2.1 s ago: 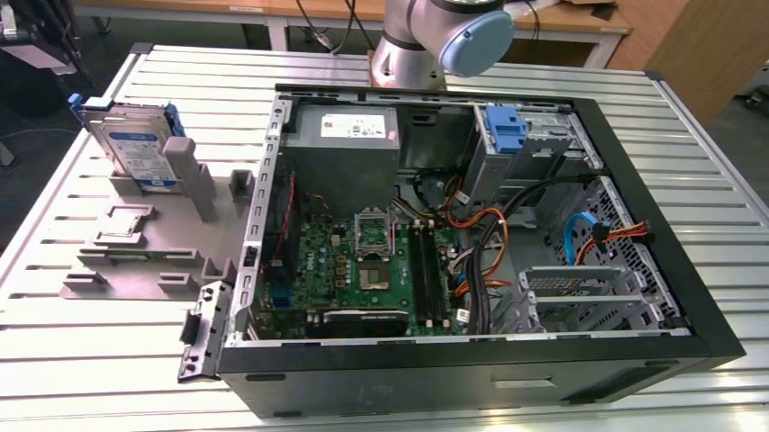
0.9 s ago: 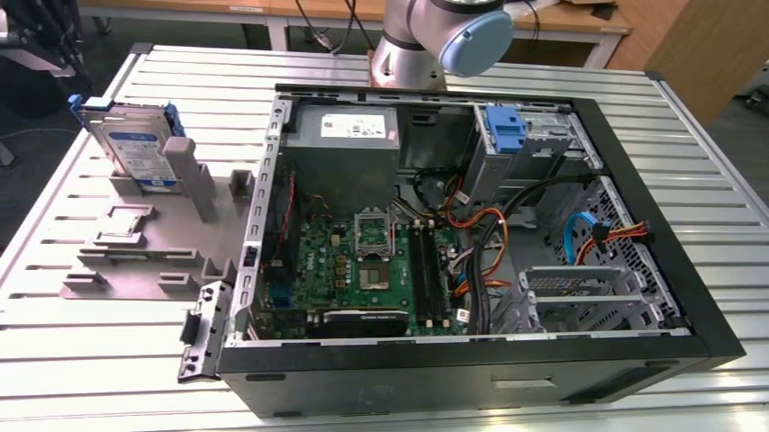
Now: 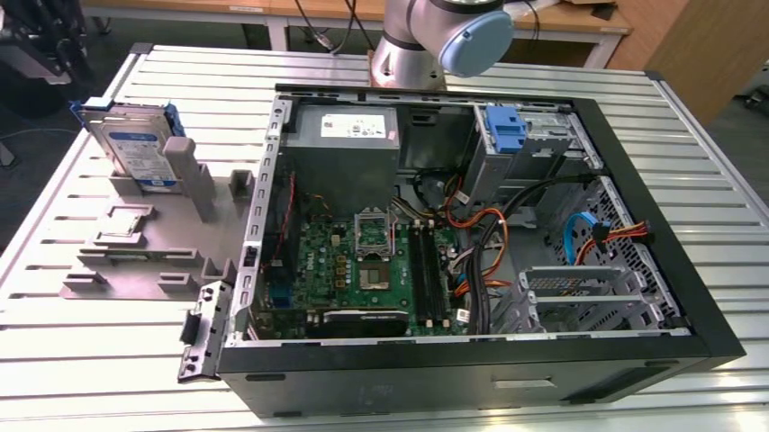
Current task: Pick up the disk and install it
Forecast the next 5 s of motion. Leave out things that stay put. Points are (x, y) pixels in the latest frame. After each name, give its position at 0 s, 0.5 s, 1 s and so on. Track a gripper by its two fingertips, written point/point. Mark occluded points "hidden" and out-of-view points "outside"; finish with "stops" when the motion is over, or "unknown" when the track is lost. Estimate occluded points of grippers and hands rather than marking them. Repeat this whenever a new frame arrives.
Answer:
gripper: (82, 99)/(89, 87) (78, 104)/(92, 82) (77, 112)/(98, 83) (80, 117)/(102, 88) (83, 119)/(105, 90) (86, 122)/(107, 93) (89, 124)/(110, 96) (92, 127)/(112, 98) (94, 130)/(114, 101) (96, 133)/(115, 104) (95, 137)/(115, 108)

